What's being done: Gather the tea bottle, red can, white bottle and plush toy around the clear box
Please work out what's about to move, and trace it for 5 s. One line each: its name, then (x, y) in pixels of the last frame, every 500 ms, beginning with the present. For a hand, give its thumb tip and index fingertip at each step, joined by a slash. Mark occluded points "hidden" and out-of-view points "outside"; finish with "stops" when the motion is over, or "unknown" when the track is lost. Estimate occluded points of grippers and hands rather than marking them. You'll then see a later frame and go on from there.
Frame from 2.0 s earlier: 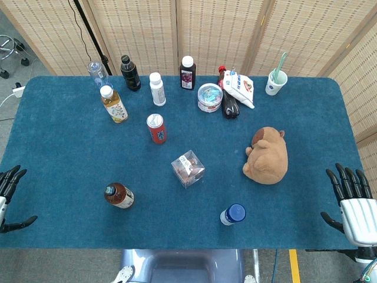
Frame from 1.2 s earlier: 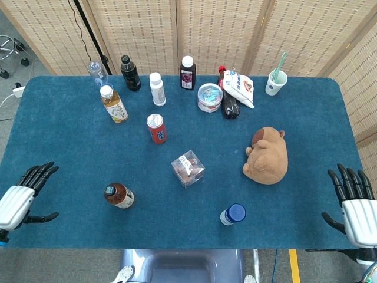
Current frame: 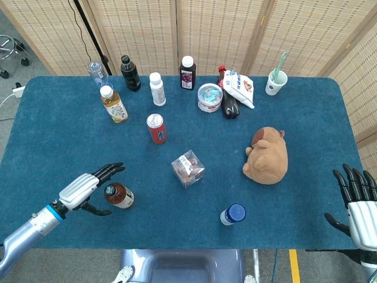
brown tea bottle: (120, 196) (120, 196) (129, 191) (153, 184) (163, 180) (166, 178) stops
left robot hand: (112, 212)/(125, 168) (118, 207)/(125, 186) (126, 202)/(133, 180) (151, 195)/(157, 173) (161, 190)/(167, 170) (163, 191)/(171, 159) (153, 185)/(161, 141) (135, 165)/(144, 119) (136, 146)/(147, 104) (149, 139)/(162, 102) (154, 137)/(165, 106)
right robot hand: (325, 213)/(333, 170) (326, 213)/(335, 170) (326, 213)/(336, 169) (326, 213)/(337, 169) (329, 212)/(341, 168) (327, 213)/(338, 169) (326, 214)/(337, 169) (328, 211)/(340, 167) (334, 205)/(349, 161) (341, 201)/(357, 157) (344, 199)/(361, 156)

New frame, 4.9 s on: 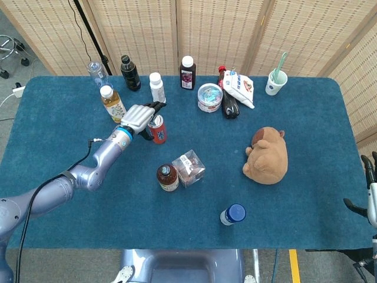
red can: (157, 129) (157, 128) (169, 138) (175, 145) (176, 150) stops
left robot hand: (154, 137)/(166, 104) (154, 133)/(163, 115) (165, 143)/(175, 126) (171, 150)/(183, 134) (171, 154)/(184, 139) (172, 156)/(190, 132) (153, 154)/(174, 116) (116, 153)/(131, 109) (71, 172)/(73, 125) (50, 190)/(42, 144) (44, 191)/(33, 145)
right robot hand: (344, 199)/(362, 156) (343, 199)/(361, 156) (343, 200)/(361, 156) (345, 200)/(363, 156) (346, 200)/(366, 156) (347, 200)/(367, 156) (340, 201)/(358, 157) (319, 209)/(320, 162) (293, 229)/(276, 183) (267, 234)/(242, 193) (249, 233)/(225, 193)

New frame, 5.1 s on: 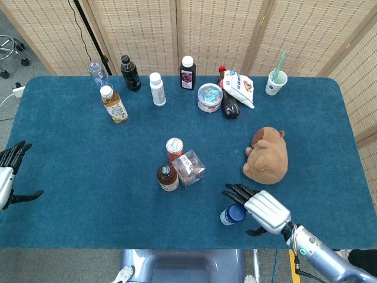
white bottle with blue cap: (233, 215) (232, 214) (226, 208) (216, 197) (205, 187) (202, 181) (201, 179) (205, 180) (211, 179) stops
left robot hand: (44, 191)/(32, 144) (44, 191)/(32, 144) (45, 191)/(33, 145) (46, 193)/(35, 146) (46, 196)/(37, 149) (45, 197)/(34, 150) (44, 197)/(33, 149) (44, 198)/(34, 150) (45, 198)/(35, 150) (45, 199)/(36, 150) (48, 198)/(39, 150)
right robot hand: (246, 232)/(222, 192) (233, 224)/(220, 205) (224, 216)/(216, 202) (214, 205)/(205, 191) (203, 195)/(194, 182) (198, 187)/(191, 174) (198, 185)/(190, 172) (201, 187)/(194, 175) (207, 192)/(193, 172) (213, 204)/(190, 166) (251, 175)/(239, 131)

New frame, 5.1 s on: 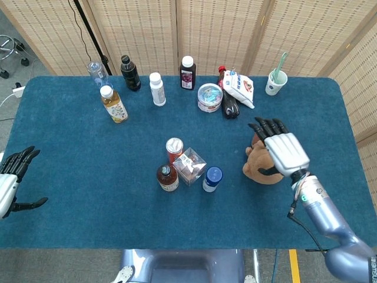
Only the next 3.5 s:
brown plush capybara: (266, 157) (266, 157) (266, 157) (262, 156) (246, 150) (226, 147) (220, 146) (220, 146)
left robot hand: (48, 198)/(40, 150) (52, 196)/(45, 149) (56, 194)/(51, 148) stops
right robot hand: (259, 170)/(249, 124) (293, 172)/(277, 132) (286, 172)/(264, 137) (275, 171)/(251, 141) (257, 163)/(243, 143) (239, 160)/(224, 140) (232, 158)/(216, 140) (234, 158)/(213, 137)

